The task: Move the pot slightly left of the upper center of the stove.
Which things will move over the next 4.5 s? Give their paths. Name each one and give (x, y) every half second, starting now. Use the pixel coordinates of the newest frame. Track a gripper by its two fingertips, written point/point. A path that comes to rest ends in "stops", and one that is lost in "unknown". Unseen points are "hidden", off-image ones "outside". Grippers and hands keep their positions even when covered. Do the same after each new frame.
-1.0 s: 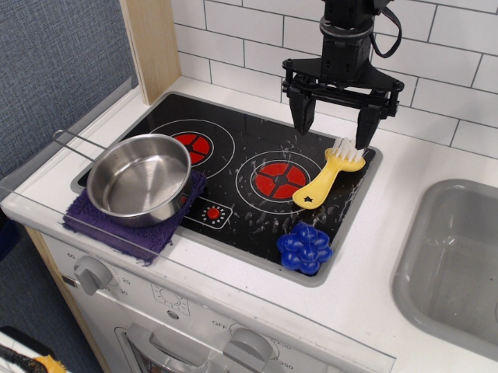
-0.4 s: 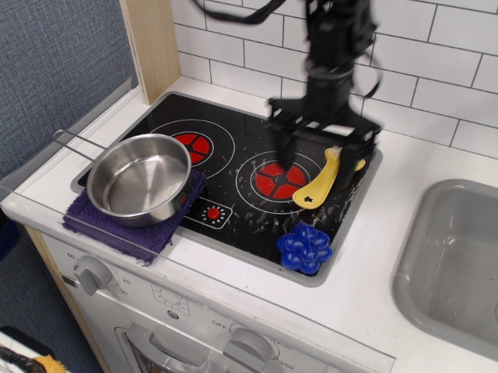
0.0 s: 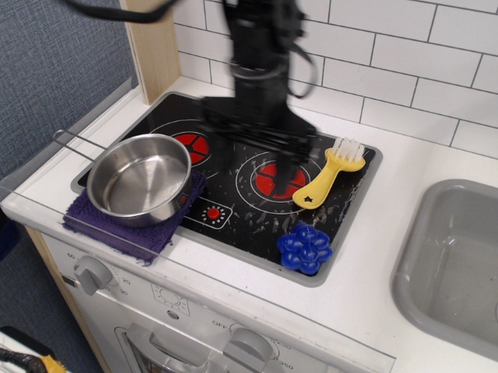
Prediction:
small steel pot with wire handle: (139, 180) (139, 180) (139, 180) (141, 177) (152, 166) (202, 105) (226, 105) (235, 112) (241, 113) (241, 113)
black robot gripper: (223, 174)/(280, 194) (172, 182)/(230, 200) (165, 194)/(215, 211) (175, 199)/(201, 210) (186, 176)/(198, 183) (237, 118)/(249, 124) (258, 117)/(269, 123) (263, 122)/(280, 129) (265, 121)/(291, 129) (254, 102)/(299, 118)

